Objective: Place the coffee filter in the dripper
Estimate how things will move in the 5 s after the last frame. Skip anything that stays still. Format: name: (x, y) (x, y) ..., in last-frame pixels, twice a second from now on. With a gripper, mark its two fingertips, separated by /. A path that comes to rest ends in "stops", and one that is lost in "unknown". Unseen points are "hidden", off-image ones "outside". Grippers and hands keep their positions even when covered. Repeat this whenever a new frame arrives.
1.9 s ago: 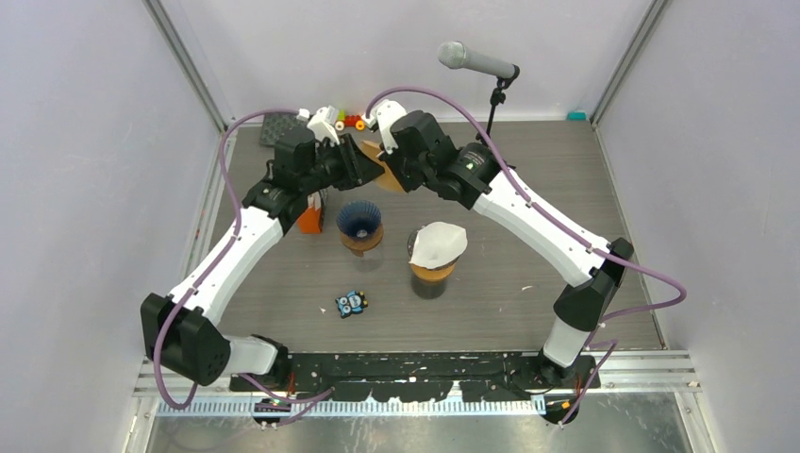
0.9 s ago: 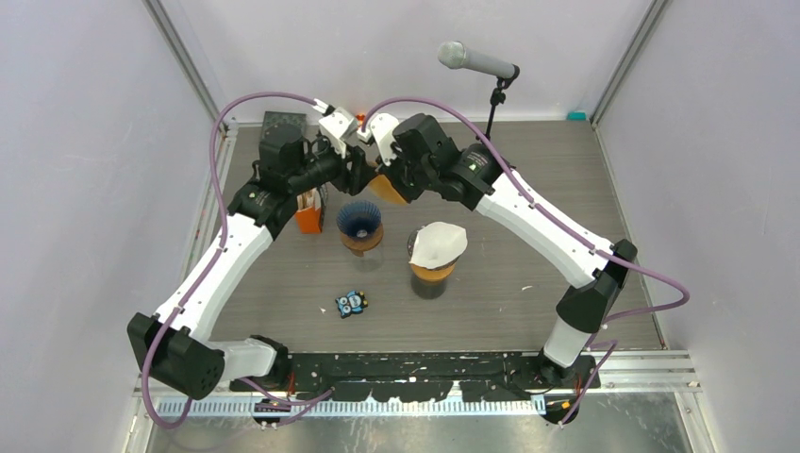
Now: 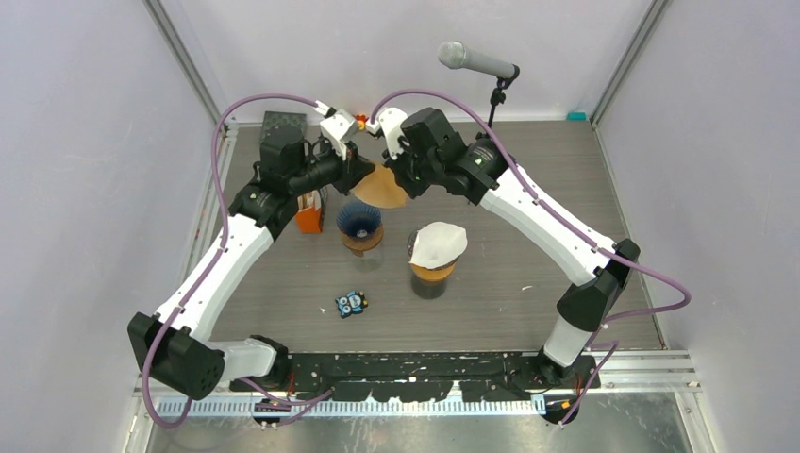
brown paper coffee filter: (379, 186) (376, 182) (381, 178) (383, 178) (383, 185) (384, 185) (382, 185) (377, 188) (367, 197) (355, 211) (352, 214)
robot's left gripper: (372, 164)/(374, 165) (368, 162)/(368, 162) (364, 160)/(370, 161) (362, 161)/(374, 167) (364, 170)/(373, 175) (361, 169)/(373, 177) (364, 171)/(368, 173) (366, 177)/(367, 177) (353, 185)/(354, 185) (337, 213)/(338, 213) (340, 213)/(341, 213)
robot's right gripper: (400, 181)/(400, 181) (395, 185)/(404, 177) (401, 180)/(401, 179) (402, 179)/(402, 179) (403, 177)/(403, 177) (403, 178)/(403, 178) (403, 179)/(403, 179) (400, 181)/(405, 176) (388, 194)/(401, 180) (386, 207)/(396, 186) (379, 225)/(384, 199)

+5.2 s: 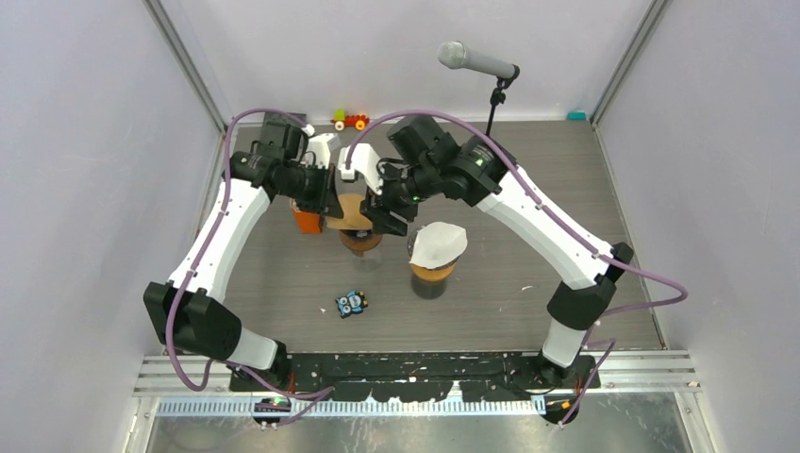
robot's right gripper: (375, 231)/(378, 204) (372, 243)/(372, 217) (374, 249)/(371, 225) (375, 251)/(371, 227) (375, 252)/(372, 228) (375, 255)/(371, 232) (373, 254)/(369, 231) (369, 255)/(365, 231) stops

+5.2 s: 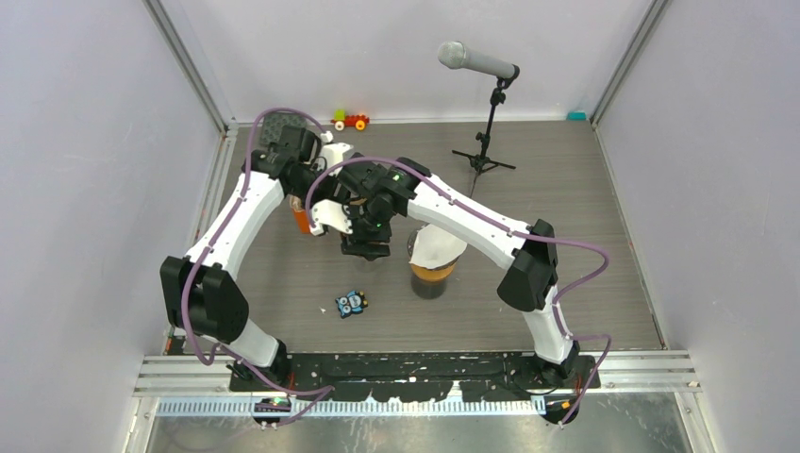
robot's left gripper: (332, 214)/(349, 221) (331, 208)/(350, 217) (330, 204)/(352, 214) (333, 216)/(354, 225) (333, 215)/(355, 225) (333, 207)/(355, 218) (331, 197)/(355, 209) (328, 193)/(353, 207) (328, 206)/(353, 217) (327, 209)/(352, 218) (324, 213)/(350, 222)
robot's right gripper: (369, 259)/(365, 236) (366, 256)/(363, 232) (366, 257)/(363, 233) (369, 259)/(366, 235) (368, 260)/(365, 236) (360, 255)/(360, 230) (358, 245)/(361, 219) (371, 207)/(384, 185) (370, 207)/(388, 191) (367, 215)/(384, 202) (367, 224)/(384, 213)

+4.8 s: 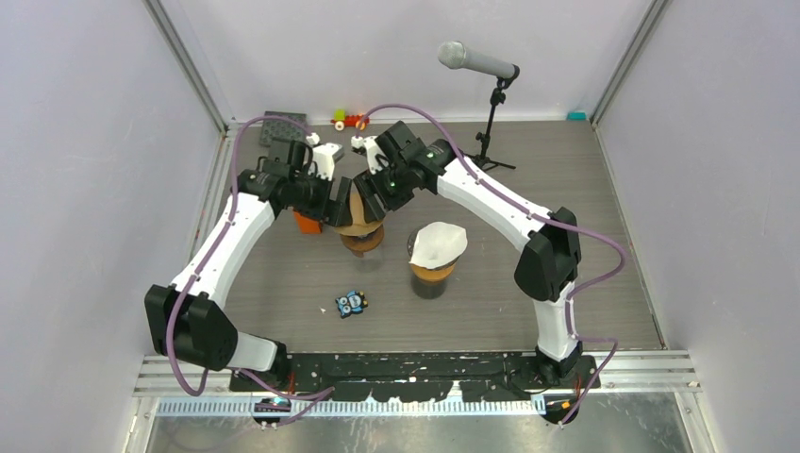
robot's left gripper: (325, 212)/(351, 220) (324, 213)/(350, 221) (325, 214)/(351, 223) (326, 215)/(352, 223) (324, 207)/(351, 216) (325, 204)/(352, 214) (324, 196)/(352, 208) (322, 190)/(351, 203) (325, 193)/(354, 206) (309, 170)/(344, 185) (293, 153)/(331, 162)
robot's right gripper: (367, 221)/(384, 209) (366, 224)/(383, 213) (366, 226)/(382, 216) (365, 227)/(381, 216) (362, 223)/(379, 212) (362, 219)/(379, 208) (362, 212)/(380, 200) (365, 207)/(382, 194) (367, 209)/(384, 196) (413, 164)/(435, 151) (464, 147)/(496, 137)

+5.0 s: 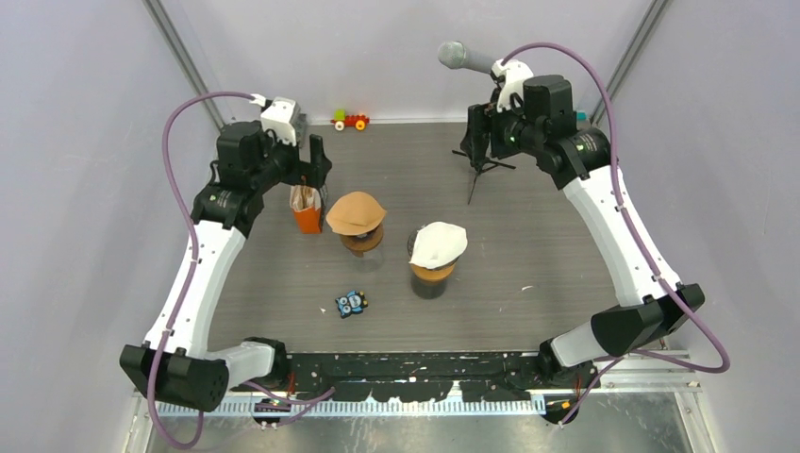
robot's left gripper: (292, 152)/(331, 162) (304, 158)/(340, 167) (330, 170)/(360, 189) (347, 178)/(375, 207) (322, 170)/(357, 195) stops
robot's right gripper: (463, 145)/(495, 136) (466, 165)/(496, 155) (454, 206)/(474, 187) (438, 243)/(455, 218) (426, 251)/(442, 226) (427, 248)/(443, 222) (431, 254)/(448, 228) (432, 256)/(449, 230) (431, 253)/(448, 226) (430, 247)/(447, 220) (432, 246)/(449, 218)

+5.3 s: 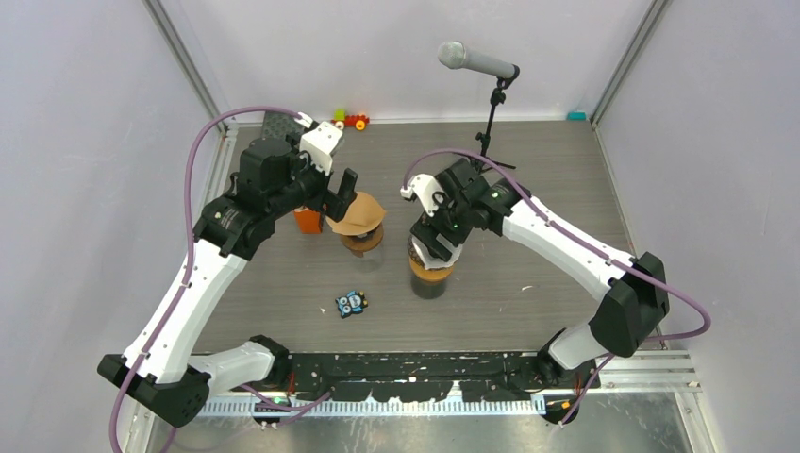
robot's left gripper: (320, 169)/(356, 193) (320, 169)/(356, 193) (320, 168)/(356, 194) (322, 167)/(357, 193) (341, 173)/(370, 203) (397, 227)/(398, 268) (441, 261)/(430, 298) (441, 257)/(431, 287) (433, 267)/(428, 284) (434, 268)/(432, 275) (434, 266)/(433, 271)
robot's right gripper: (433, 254)/(450, 227) (432, 257)/(449, 231) (430, 251)/(447, 225) (431, 248)/(448, 221) (435, 239)/(454, 211) (443, 226)/(462, 202) (438, 232)/(454, 210) (436, 235)/(450, 215) (437, 238)/(451, 219) (441, 243)/(454, 225) (442, 244)/(454, 226)

